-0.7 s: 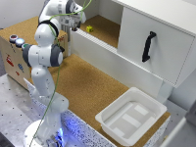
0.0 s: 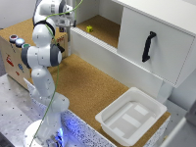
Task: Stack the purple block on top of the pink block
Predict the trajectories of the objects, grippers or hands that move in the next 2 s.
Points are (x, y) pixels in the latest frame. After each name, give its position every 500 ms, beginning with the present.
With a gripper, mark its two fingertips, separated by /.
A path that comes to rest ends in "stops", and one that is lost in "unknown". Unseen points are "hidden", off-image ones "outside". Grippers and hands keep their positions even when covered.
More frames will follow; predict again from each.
gripper: (65, 25)/(61, 25) (62, 26)/(58, 26) (58, 26)/(54, 27) (55, 26)/(51, 27) (55, 28)/(51, 28)

